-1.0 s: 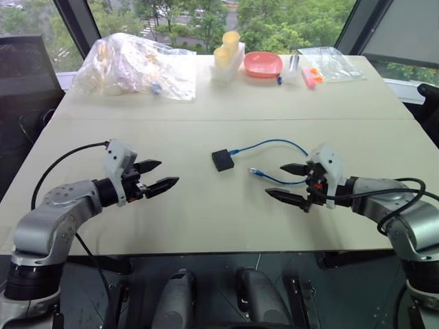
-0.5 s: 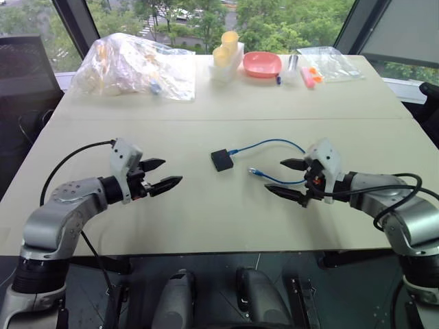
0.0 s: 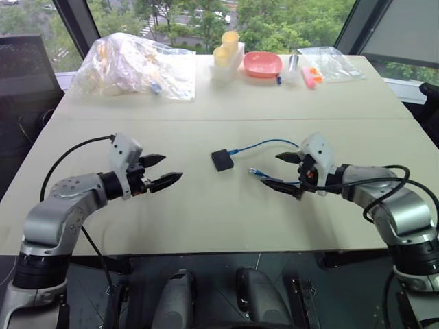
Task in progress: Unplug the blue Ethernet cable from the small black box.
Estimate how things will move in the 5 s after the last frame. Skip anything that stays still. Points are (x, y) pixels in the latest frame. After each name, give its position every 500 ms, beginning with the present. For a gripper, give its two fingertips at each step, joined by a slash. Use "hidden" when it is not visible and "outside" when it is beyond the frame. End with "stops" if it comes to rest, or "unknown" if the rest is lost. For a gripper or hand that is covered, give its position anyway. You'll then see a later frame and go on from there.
small black box: (222, 160) (217, 160) (214, 160) (206, 154) (212, 108) (206, 94) (205, 95) (202, 100) (197, 102) (192, 104) (193, 109)
blue Ethernet cable: (276, 160) (272, 160) (269, 160) (265, 162) (272, 143) (267, 134) (266, 132) (264, 134) stops
left gripper: (166, 157)/(183, 173) (161, 158)/(171, 180) (154, 164)/(167, 186) (156, 162)/(169, 184) (153, 119)/(167, 132) (187, 92)/(197, 96) (202, 90)/(206, 91) (202, 91)/(200, 86) (196, 93)/(195, 88) (191, 94)/(189, 89) (192, 98)/(191, 94)
right gripper: (275, 156)/(259, 180) (244, 119)/(235, 145) (236, 141)/(230, 158) (224, 151)/(223, 156) (227, 101)/(226, 105) (225, 84)/(225, 88) (225, 85)/(224, 89) (222, 91)/(221, 95) (215, 96)/(213, 97) (209, 101)/(205, 99) (207, 102)/(205, 98)

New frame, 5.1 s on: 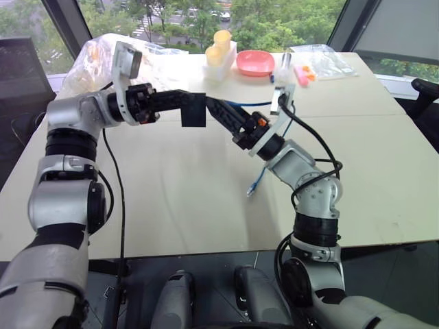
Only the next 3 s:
small black box: (193, 110) (192, 109) (191, 112) (177, 103) (192, 122) (211, 136) (217, 146)
blue Ethernet cable: (263, 136) (263, 136) (265, 136) (285, 137) (295, 146) (303, 155) (300, 156)
left gripper: (193, 99)/(191, 95) (192, 98)/(191, 94) (192, 102)/(191, 98) (176, 92)/(175, 88) (193, 113)/(192, 109) (215, 130)/(213, 126) (226, 139)/(217, 130)
right gripper: (207, 101)/(205, 97) (206, 101)/(204, 99) (207, 105)/(204, 103) (242, 102)/(240, 99) (256, 120)/(254, 118) (271, 143)/(268, 142) (273, 143)/(267, 144)

